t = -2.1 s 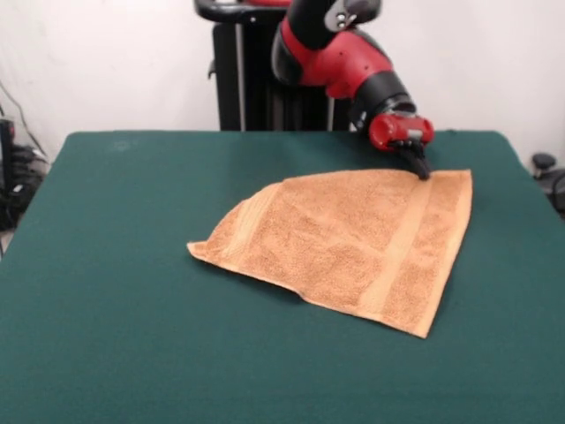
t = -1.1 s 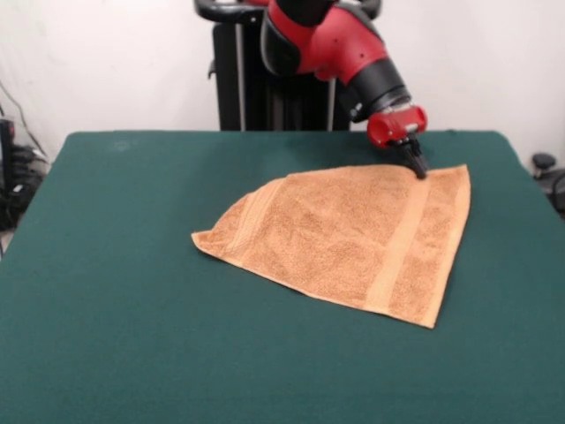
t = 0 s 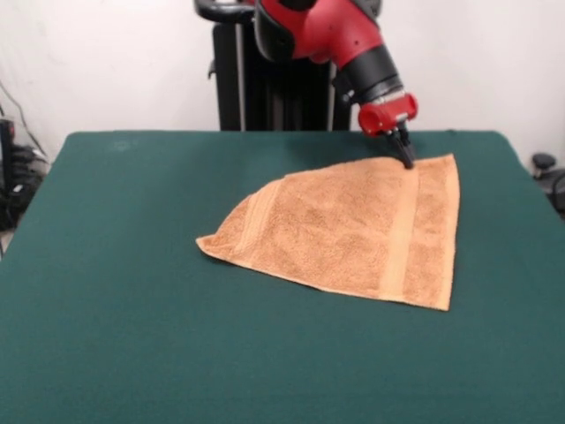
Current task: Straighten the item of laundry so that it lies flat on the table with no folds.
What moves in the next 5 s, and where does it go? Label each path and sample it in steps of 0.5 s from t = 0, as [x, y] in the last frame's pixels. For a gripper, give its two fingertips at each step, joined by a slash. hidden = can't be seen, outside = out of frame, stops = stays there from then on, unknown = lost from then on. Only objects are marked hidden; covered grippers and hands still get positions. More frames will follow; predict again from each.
orange towel: [348, 224] [354, 216] stops
gripper: [414, 163]/[414, 163] [409, 151]/[409, 151] [408, 150]/[408, 150] [408, 150]/[408, 150] [415, 146]/[401, 154] [416, 142]/[402, 151] [413, 100]/[399, 109] [386, 96]/[368, 104] [354, 105]/[333, 113] [355, 114]/[331, 121] [365, 144]/[339, 151]

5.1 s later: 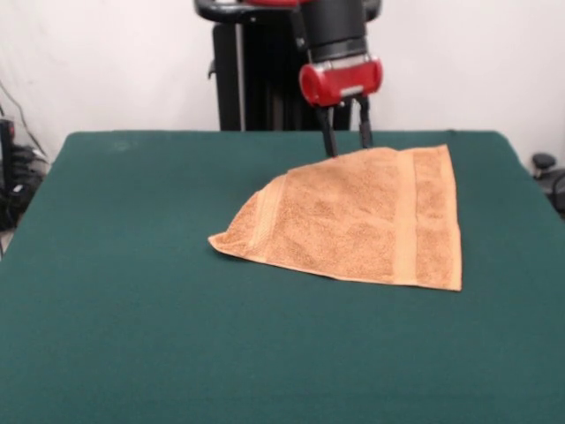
gripper: [365, 144]/[339, 151] [379, 175]/[353, 182] [366, 187]/[366, 187] [378, 191]/[378, 191] [397, 194]/[397, 194] [393, 217]/[393, 217] [393, 243]/[393, 243] [393, 243]/[393, 243] [399, 243]/[399, 243] [407, 245]/[407, 245] [416, 254]/[416, 254]

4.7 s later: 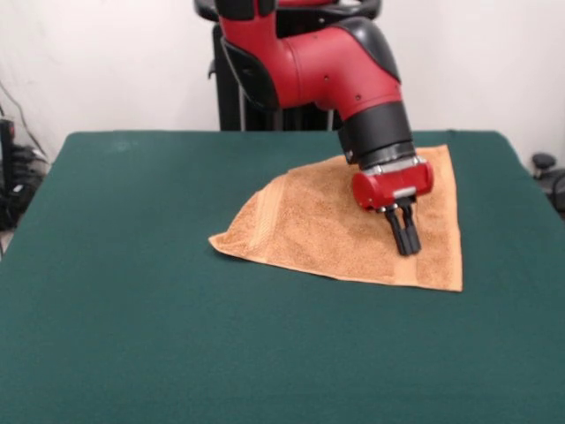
orange towel: [356, 216] [357, 217] [358, 218] [362, 225] [371, 240] [381, 257] [390, 271] [396, 282] [399, 286] [400, 288] [402, 291]
gripper: [413, 250]/[413, 250] [416, 254]/[416, 254] [417, 255]/[417, 255] [420, 260]/[420, 260] [432, 278]/[432, 278] [447, 304]/[447, 304] [456, 322]/[456, 322] [463, 339]/[463, 339] [467, 346]/[467, 346] [467, 349]/[467, 349] [467, 353]/[467, 353]

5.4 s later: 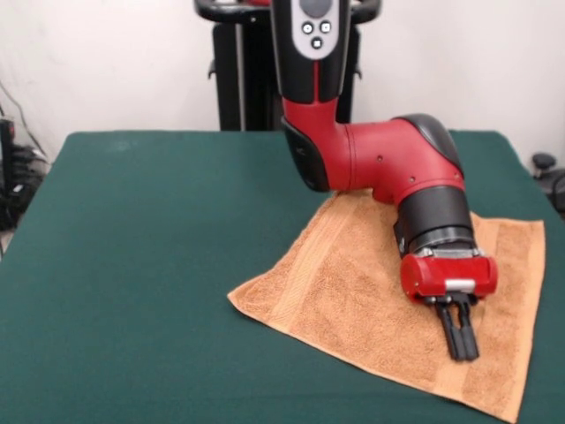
orange towel: [404, 294] [405, 295] [405, 295] [405, 295] [405, 295] [405, 295] [405, 295] [405, 295] [405, 295] [399, 290] [388, 282]
gripper: [470, 360]/[470, 360] [472, 362]/[472, 362] [470, 361]/[470, 361] [467, 354]/[467, 354] [463, 354]/[463, 354] [463, 354]/[463, 354] [467, 330]/[467, 330] [467, 290]/[467, 290] [463, 277]/[463, 277] [406, 271]/[406, 271] [351, 228]/[351, 228]

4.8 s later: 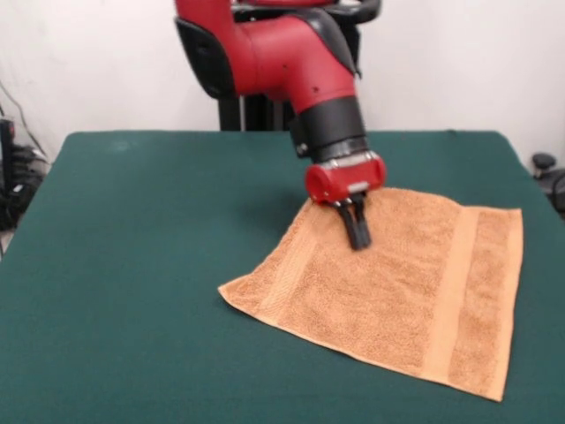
orange towel: [388, 282] [388, 282] [388, 282] [388, 282] [388, 282] [388, 282] [387, 282] [387, 281] [382, 276] [378, 273] [378, 273]
gripper: [366, 247]/[366, 247] [345, 205]/[345, 205] [351, 187]/[351, 187] [346, 186]/[346, 186] [344, 185]/[344, 185] [348, 188]/[348, 188] [348, 188]/[348, 188] [346, 187]/[346, 187] [339, 184]/[339, 184] [334, 182]/[334, 182] [334, 183]/[334, 183]

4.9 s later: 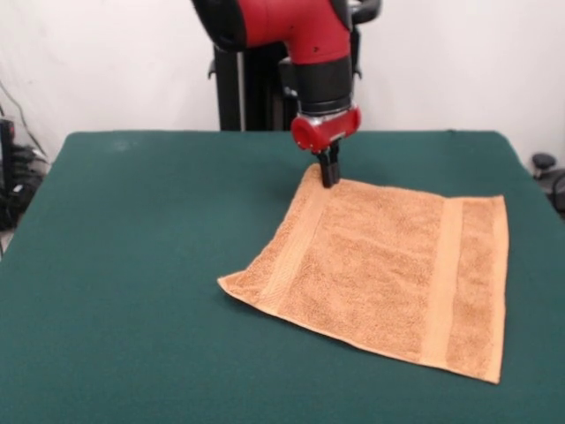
orange towel: [378, 273] [378, 273] [378, 273] [379, 273] [379, 273] [380, 274] [389, 277] [399, 280] [404, 280] [409, 279] [416, 278]
gripper: [334, 183]/[334, 183] [335, 182]/[335, 182] [336, 181]/[336, 181] [339, 182]/[339, 182] [339, 183]/[339, 183] [341, 183]/[341, 183] [361, 184]/[361, 184] [386, 183]/[386, 183] [398, 182]/[398, 182] [409, 182]/[409, 182] [431, 182]/[431, 182]

